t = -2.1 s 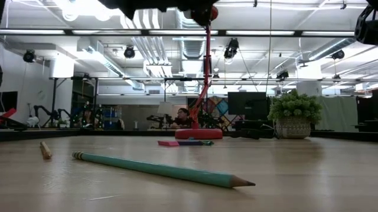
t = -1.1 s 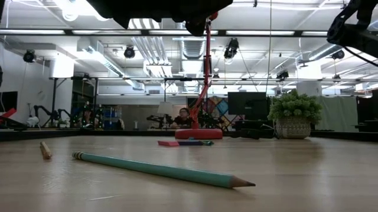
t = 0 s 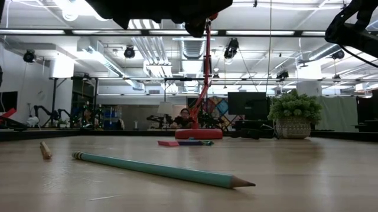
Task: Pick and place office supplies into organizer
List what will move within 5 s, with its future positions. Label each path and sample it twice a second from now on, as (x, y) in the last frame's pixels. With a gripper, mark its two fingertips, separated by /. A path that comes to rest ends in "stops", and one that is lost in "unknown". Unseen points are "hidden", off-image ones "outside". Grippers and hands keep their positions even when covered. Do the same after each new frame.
robot's left gripper: outside (233, 2)/(232, 1) (233, 2)/(232, 1) (233, 2)/(232, 1) (233, 2)/(232, 1) (233, 3)/(232, 1) (233, 4)/(232, 3) (232, 7)/(231, 6) (232, 7)/(231, 6) (232, 8)/(231, 7) (230, 5)/(229, 3)

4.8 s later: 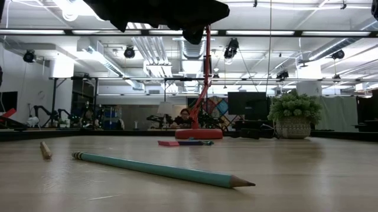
yellow pencil: (45, 150) (45, 150) (45, 150) (45, 150) (45, 150) (45, 150) (45, 150) (45, 150) (45, 150) (44, 150) (60, 149)
robot's left gripper: (231, 10)/(230, 9) outside (215, 7)/(214, 6) (202, 39)/(202, 39) (167, 72)/(161, 69) (72, 105)/(57, 101) (46, 135)/(27, 136) (59, 144)/(41, 147) (59, 146)/(40, 148) (45, 169)/(24, 171) (29, 176)/(27, 177)
robot's right gripper: outside (341, 13)/(341, 13) outside (257, 7)/(257, 7) (255, 1)/(255, 1) outside (255, 4)/(254, 5) stops

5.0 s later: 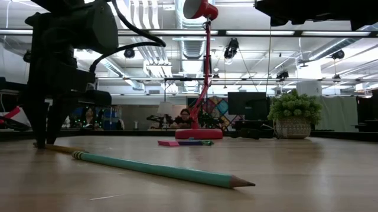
yellow pencil: (60, 149) (70, 130) (118, 98) (171, 39) (196, 15) (211, 16) (212, 16) (213, 16) (219, 15) (246, 14) (289, 13)
robot's left gripper: (29, 176)/(27, 177) (53, 141)/(53, 141) (97, 111)/(97, 111) (174, 42)/(174, 42) (196, 9)/(196, 9) (213, 25)/(213, 25) (214, 22)/(214, 22) (214, 22)/(214, 22) (214, 22)/(214, 22) (210, 26)/(213, 28) (210, 27)/(213, 29)
robot's right gripper: (255, 5)/(255, 5) (255, 4)/(254, 4) outside (254, 17)/(248, 21) outside outside outside outside outside outside outside

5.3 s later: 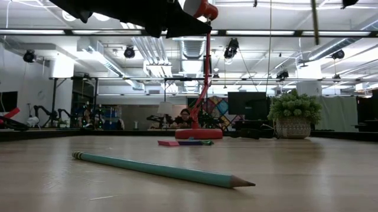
robot's left gripper: (210, 28)/(213, 30) (208, 36)/(210, 40) (207, 38)/(209, 41) (207, 38)/(209, 41) (207, 36)/(210, 39) (207, 36)/(210, 39) (207, 36)/(210, 39) (207, 36)/(210, 38) stops

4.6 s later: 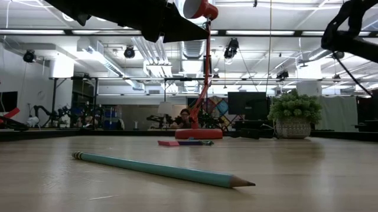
yellow pencil: hidden hidden hidden hidden (333, 18) (340, 19) (347, 21) (357, 33) (364, 45) (368, 39) (370, 38)
robot's left gripper: (208, 33)/(211, 35) (208, 33)/(211, 35) (208, 34)/(211, 36) (207, 37)/(209, 39) (206, 39)/(208, 42) (204, 43)/(206, 46) (203, 46)/(205, 49) (202, 49)/(204, 53) stops
robot's right gripper: outside outside outside outside (303, 3)/(303, 4) (338, 23)/(338, 23) (331, 24)/(331, 24) (358, 39)/(358, 40) (363, 54)/(363, 54) (367, 55)/(367, 55) outside

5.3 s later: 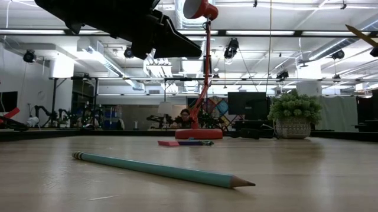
yellow pencil: (370, 41) (371, 40) (373, 32) (372, 26) (371, 20) (370, 17) stops
robot's left gripper: (202, 50)/(204, 53) (202, 50)/(203, 53) (213, 24)/(215, 22) (219, 27)/(221, 23) (264, 12)/(268, 5) (307, 9)/(314, 0) (329, 18)/(340, 11) (343, 12)/(354, 4) (347, 2)/outside (353, 5)/outside outside
robot's right gripper: outside outside outside (376, 36)/(376, 36) (375, 35)/(375, 35) stops

